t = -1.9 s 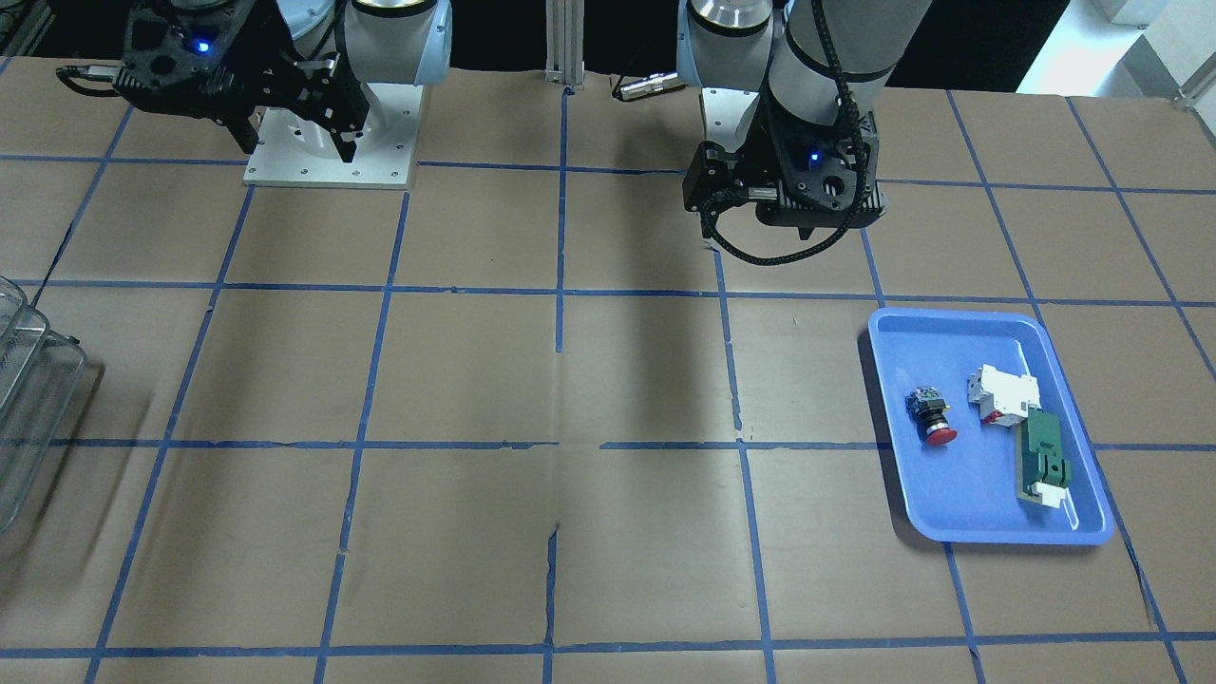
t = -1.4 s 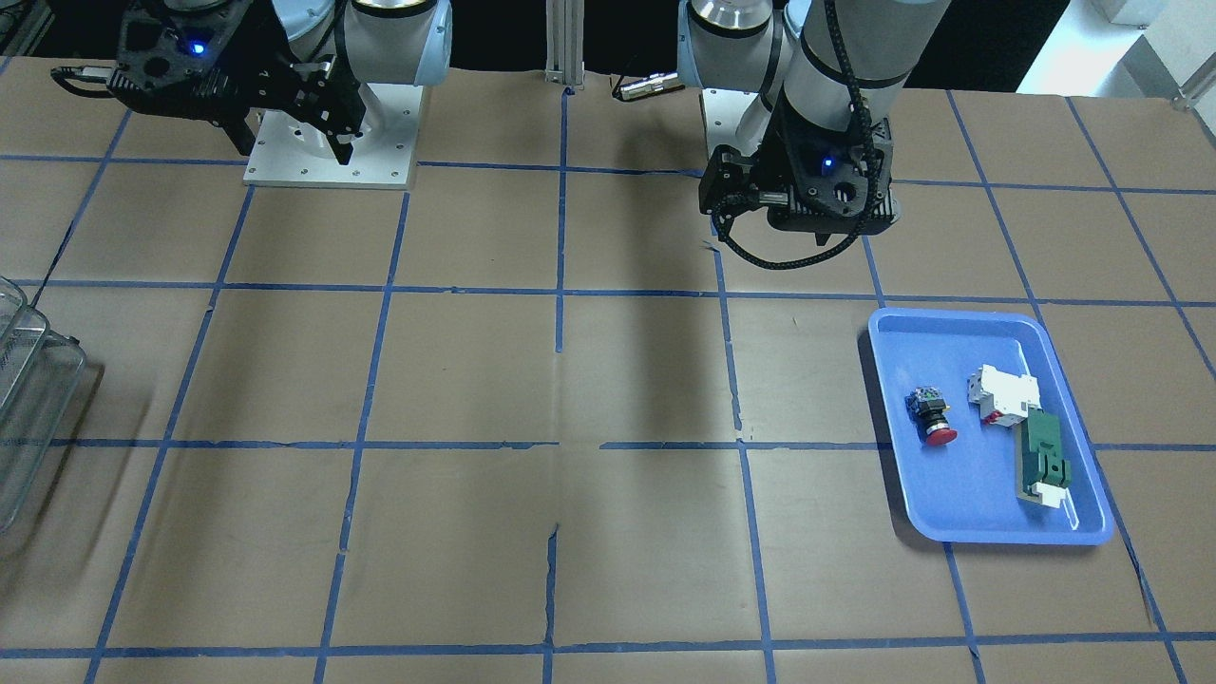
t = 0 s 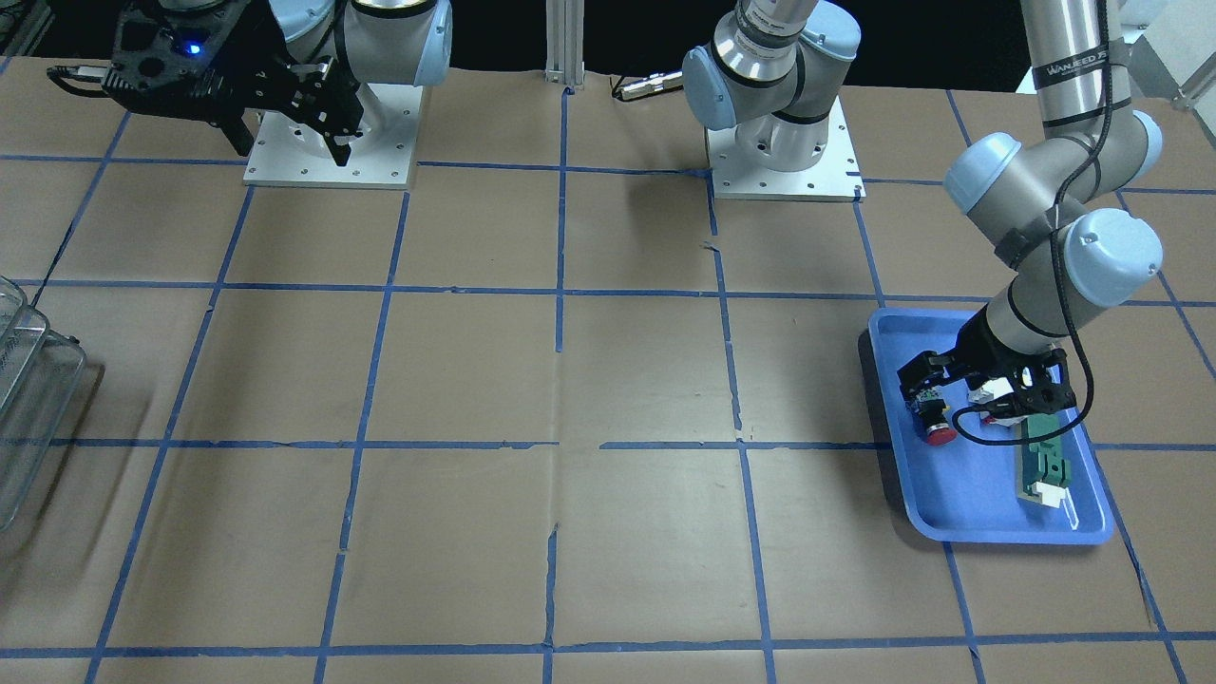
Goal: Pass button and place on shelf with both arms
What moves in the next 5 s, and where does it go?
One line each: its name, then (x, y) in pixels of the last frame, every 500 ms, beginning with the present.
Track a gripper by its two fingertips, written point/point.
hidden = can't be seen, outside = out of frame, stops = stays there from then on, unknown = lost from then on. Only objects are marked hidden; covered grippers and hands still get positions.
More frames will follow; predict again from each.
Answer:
red-capped push button: (933, 416) (933, 416) (933, 416) (932, 418) (928, 421) (850, 416) (727, 399) (596, 340) (463, 274) (428, 256) (400, 241)
robot's left gripper: (963, 386)/(903, 395) (960, 398)/(904, 405) (943, 393)/(898, 398) (930, 395)/(906, 398) (930, 400)/(904, 399) (891, 408)/(863, 392) (769, 407)/(748, 380) (621, 372)/(610, 340) (501, 314)/(499, 282) (443, 291)/(445, 259) (431, 293)/(434, 261)
robot's right gripper: (341, 162)/(251, 151) (321, 167)/(232, 154) (310, 168)/(221, 154) (309, 171)/(220, 157) (309, 174)/(221, 159) (283, 205)/(198, 186) (297, 264)/(240, 237) (314, 311)/(293, 269) (333, 321)/(340, 262) (349, 286)/(359, 223) (353, 268)/(361, 205)

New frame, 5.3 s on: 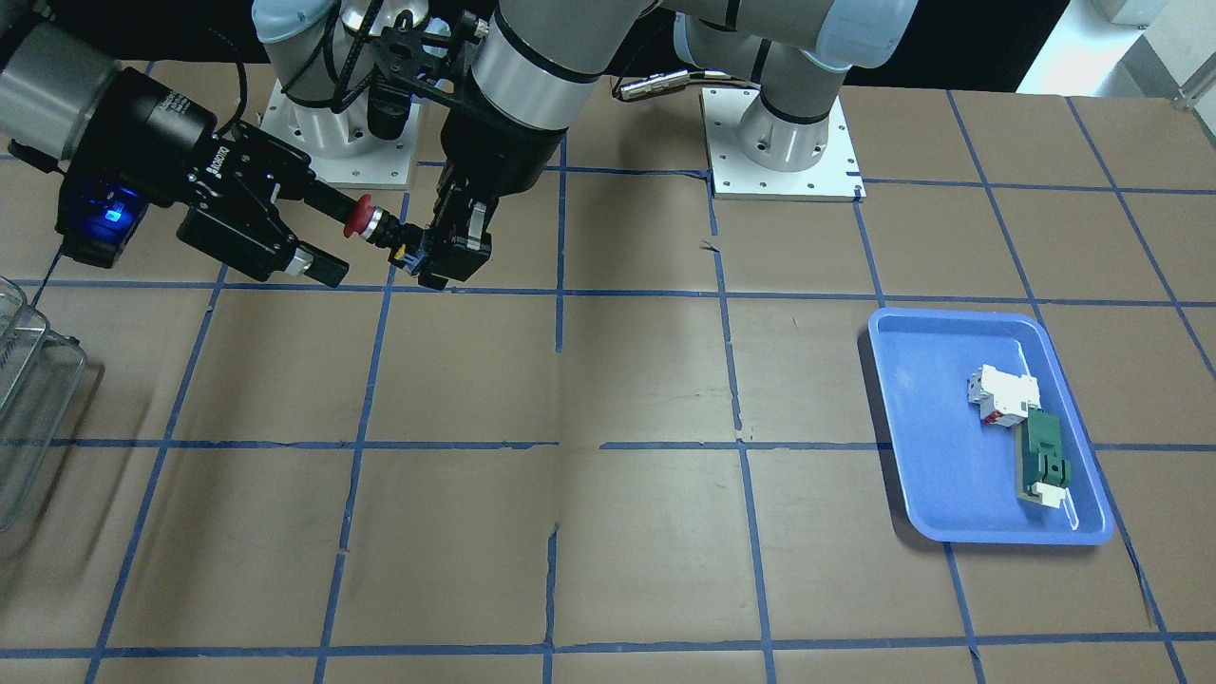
red-capped push button: (384, 232) (385, 234) (386, 236) (387, 237) (389, 237) (390, 237) (384, 241) (328, 266) (137, 276) (17, 281) hidden
robot's left gripper: (429, 285)/(431, 254) (429, 286)/(431, 255) (432, 289)/(434, 257) (432, 291)/(434, 259) (434, 293)/(435, 262) (435, 291)/(436, 260) (442, 298)/(444, 232) (537, 287)/(518, 212) (715, 306)/(651, 238) (800, 294)/(710, 259) (861, 269)/(764, 265)
robot's right gripper: (347, 275)/(357, 215) (351, 275)/(362, 216) (365, 270)/(374, 207) (380, 266)/(386, 205) (391, 262)/(394, 218) (395, 256)/(397, 227) (391, 257)/(393, 229) (338, 278)/(338, 254) (166, 287)/(153, 270) outside outside

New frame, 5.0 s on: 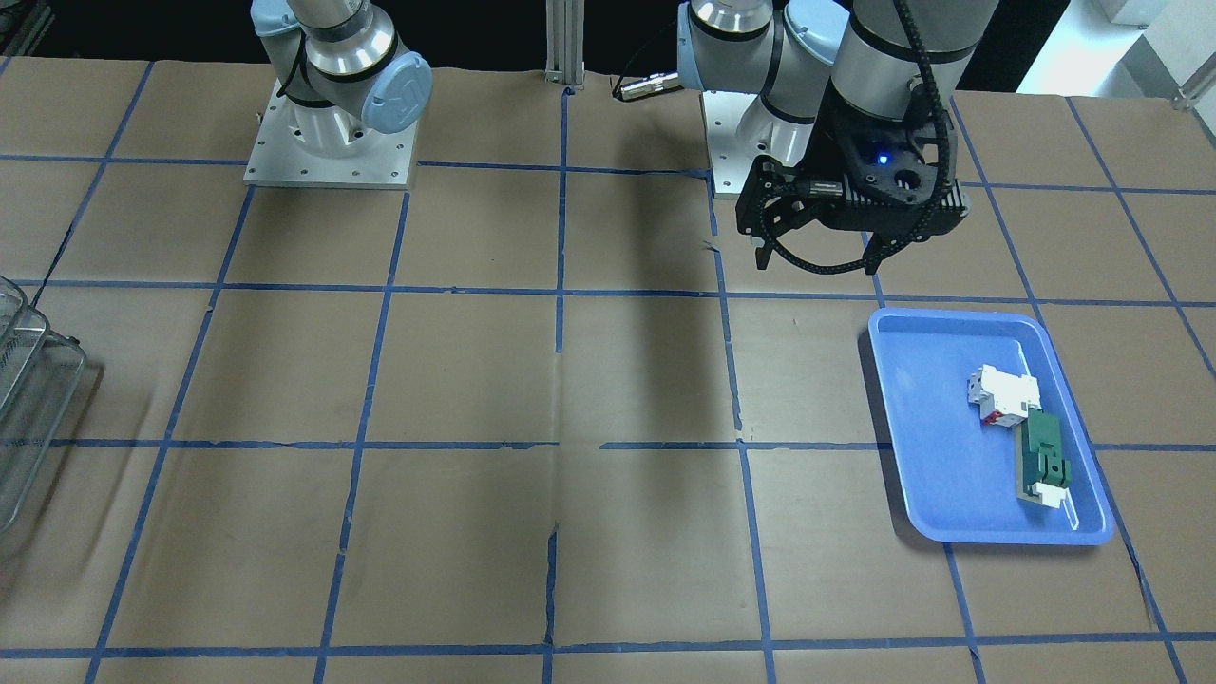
robot's right gripper: outside outside outside outside outside (199, 226)/(101, 222) (315, 180)/(222, 185) (317, 171)/(221, 175) (351, 177)/(257, 177) (338, 184)/(245, 181) (330, 185)/(237, 182)

